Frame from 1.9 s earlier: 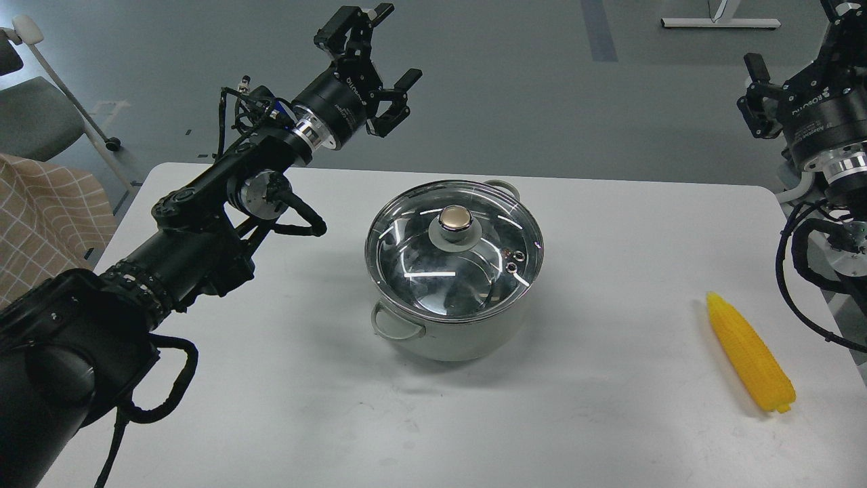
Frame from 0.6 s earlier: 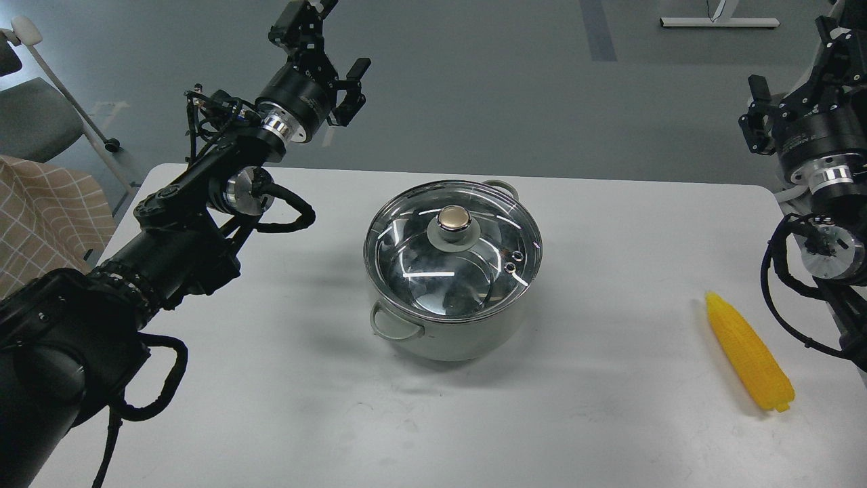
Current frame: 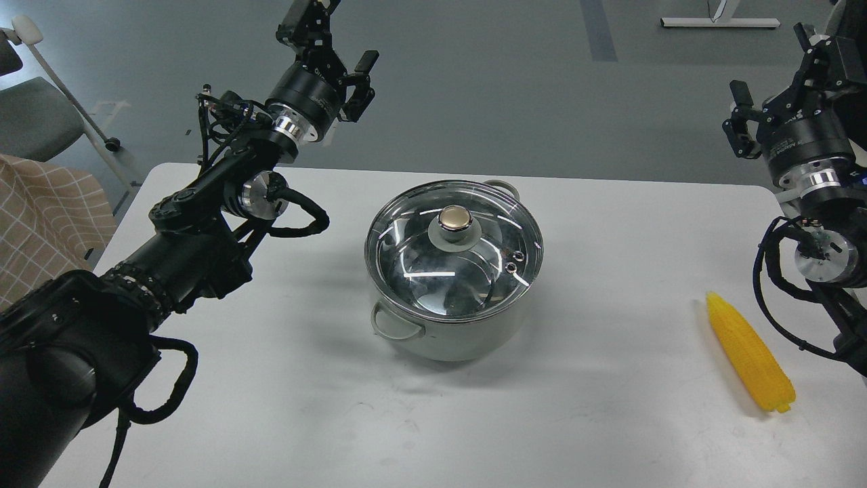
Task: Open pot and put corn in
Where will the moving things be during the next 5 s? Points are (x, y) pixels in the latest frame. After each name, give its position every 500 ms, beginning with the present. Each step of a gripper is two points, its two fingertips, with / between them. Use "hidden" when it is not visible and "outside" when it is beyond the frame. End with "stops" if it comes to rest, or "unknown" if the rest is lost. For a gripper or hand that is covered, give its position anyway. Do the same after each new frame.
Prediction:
robot's left gripper: outside/(373, 50) outside/(380, 50) outside/(389, 50) outside/(395, 53) outside/(419, 32) outside (483, 136)/(450, 89) (494, 232)/(468, 176) (489, 239)/(460, 191) (482, 240)/(453, 195) (481, 235)/(461, 206)
robot's right gripper: (801, 31)/(739, 83) (805, 22)/(739, 74) (803, 22)/(738, 74) (802, 24)/(738, 76) (816, 25)/(751, 77) (821, 26)/(755, 78) (806, 36)/(744, 87) (800, 43)/(739, 94) (799, 47)/(738, 98) (795, 54)/(736, 104) (795, 58)/(735, 107)

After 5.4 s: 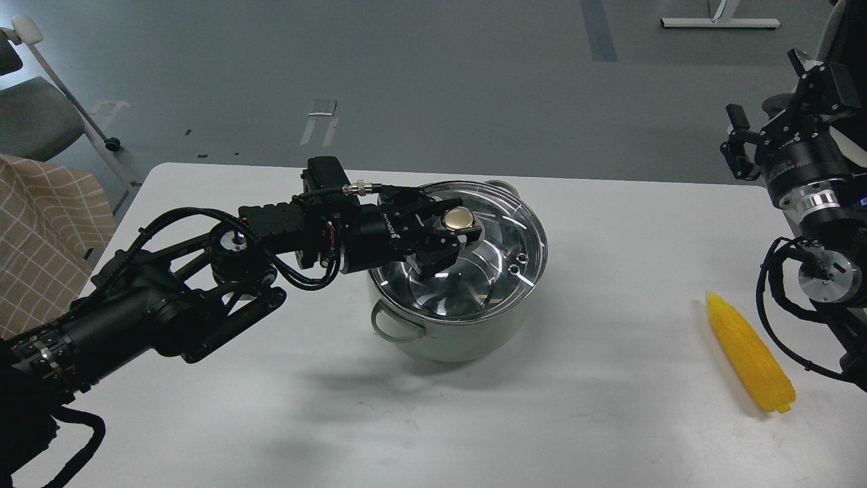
glass pot lid with gold knob: (458, 251) (417, 220) (361, 178) (267, 187) (252, 226) (237, 264) (231, 288) (232, 298) stops
robot's left gripper: (479, 232)/(464, 210) (481, 217)/(467, 196) (413, 150)/(398, 127) (269, 184)/(251, 161) (238, 230)/(218, 213) (242, 253)/(220, 239) (240, 265)/(217, 250) (244, 280)/(211, 259) (240, 241)/(197, 217) (216, 42)/(199, 72) (284, 10)/(290, 59)
robot's right gripper: (794, 58)/(735, 107) (797, 56)/(737, 105) (798, 53)/(738, 103) (794, 62)/(734, 111) (793, 70)/(734, 119) (790, 77)/(732, 125) (789, 80)/(731, 127) (789, 80)/(732, 127) (792, 79)/(733, 127) (802, 40)/(762, 96) (731, 230)/(769, 236)

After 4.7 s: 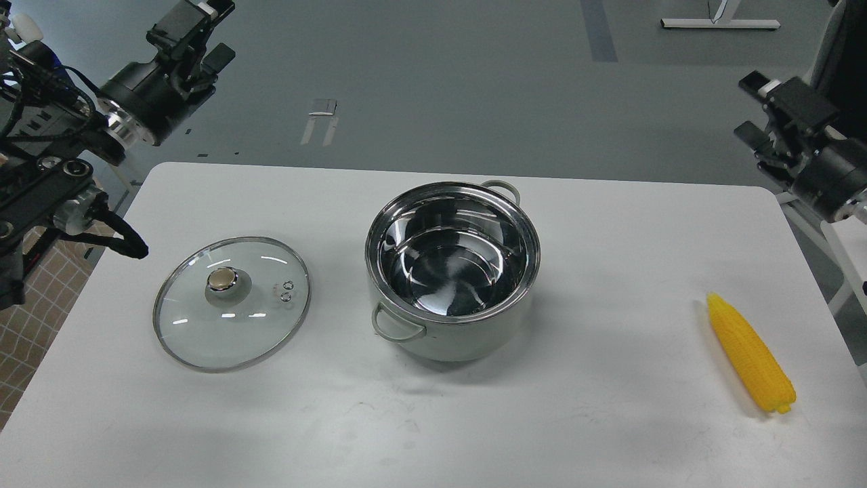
yellow corn cob: (750, 354) (750, 354) (750, 354) (750, 354) (750, 354) (750, 354) (745, 349) (745, 331) (760, 207) (632, 166) (535, 194)
robot's left gripper: outside/(241, 47) (293, 12)/(298, 60) (314, 22)/(317, 68) (315, 22)/(319, 69) (319, 24)/(322, 70) (318, 24)/(321, 70) (317, 25)/(320, 70) (317, 23)/(320, 69) (322, 20)/(324, 66) (327, 14)/(330, 61) (337, 17)/(340, 63)
robot's right gripper: (725, 119)/(733, 155) (747, 292)/(793, 283) (753, 353)/(800, 335) (735, 379)/(780, 361) (723, 370)/(767, 353) (725, 365)/(769, 350) (727, 366)/(744, 360) (732, 342)/(739, 339) (743, 216)/(750, 212) (621, 175)/(627, 169) (529, 214)/(534, 207)

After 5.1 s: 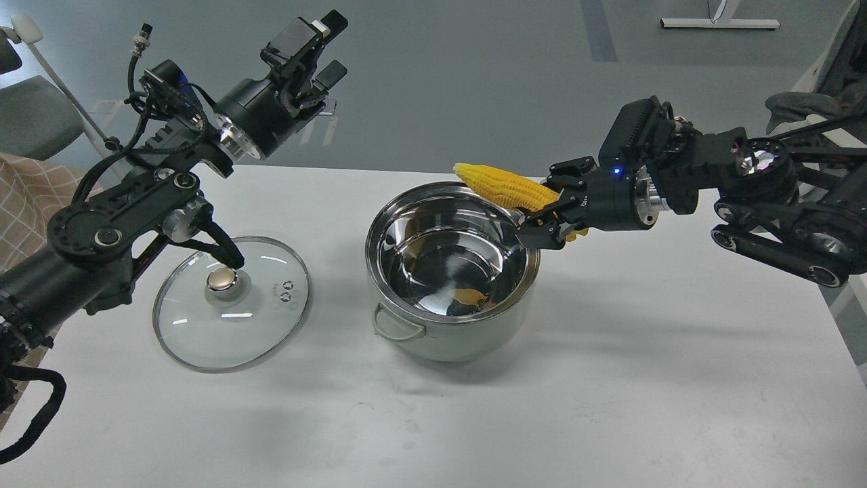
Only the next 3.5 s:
yellow corn cob: (522, 199) (476, 220) (459, 232) (456, 243) (455, 256) (457, 266) stops
robot's left gripper: (337, 17)/(340, 63) (338, 5)/(341, 53) (336, 2)/(340, 51) (335, 0)/(339, 49) (344, 2)/(348, 51) (345, 3)/(349, 52) (339, 3)/(342, 52) (315, 7)/(321, 56)
robot's right gripper: (517, 219)/(522, 211) (476, 241)/(481, 232) (460, 256)/(467, 243) (455, 266)/(464, 249) (457, 282)/(469, 257) (455, 292)/(475, 249) (441, 234)/(467, 193) outside/(576, 9)

